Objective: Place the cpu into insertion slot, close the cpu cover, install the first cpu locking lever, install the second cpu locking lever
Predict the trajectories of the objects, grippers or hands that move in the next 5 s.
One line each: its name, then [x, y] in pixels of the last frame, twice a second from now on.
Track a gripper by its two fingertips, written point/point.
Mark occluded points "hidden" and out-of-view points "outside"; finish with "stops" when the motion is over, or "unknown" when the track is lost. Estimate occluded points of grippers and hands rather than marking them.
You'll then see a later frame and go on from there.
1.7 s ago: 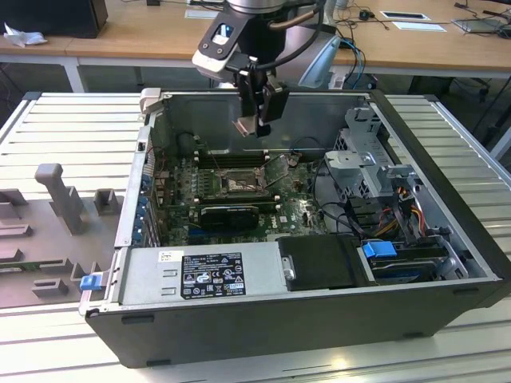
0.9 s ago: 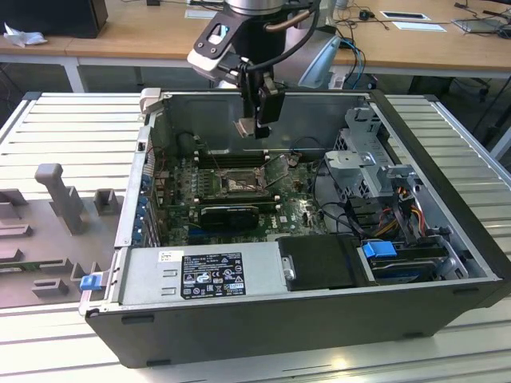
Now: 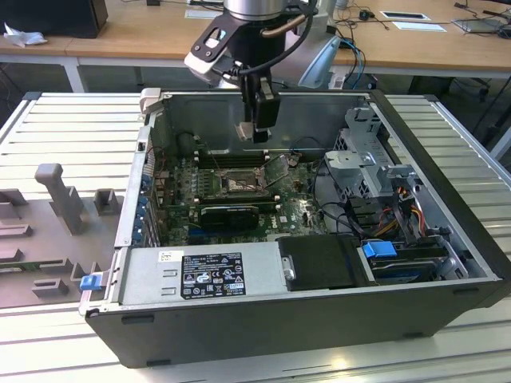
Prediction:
silver CPU chip: [252, 131] [252, 133] [252, 136] [252, 140] [251, 145] [250, 150] [250, 155] [249, 160] [249, 163] [248, 167] [248, 171]
gripper: [259, 143]/[253, 126] [258, 145]/[254, 127] [258, 147]/[253, 130] [258, 151]/[253, 134] [257, 154]/[253, 137] [256, 159]/[254, 142] [255, 165]/[253, 147] [254, 172]/[252, 155] [253, 176]/[251, 159] [252, 180]/[251, 163] [252, 182]/[250, 165]

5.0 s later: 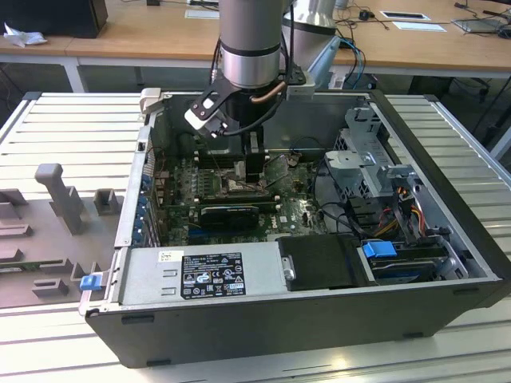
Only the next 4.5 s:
gripper: [252, 182]/[250, 165] [252, 180]/[250, 163] [250, 179]/[248, 162] [244, 183]/[242, 167] [243, 187]/[241, 171] [244, 188]/[242, 172] stops

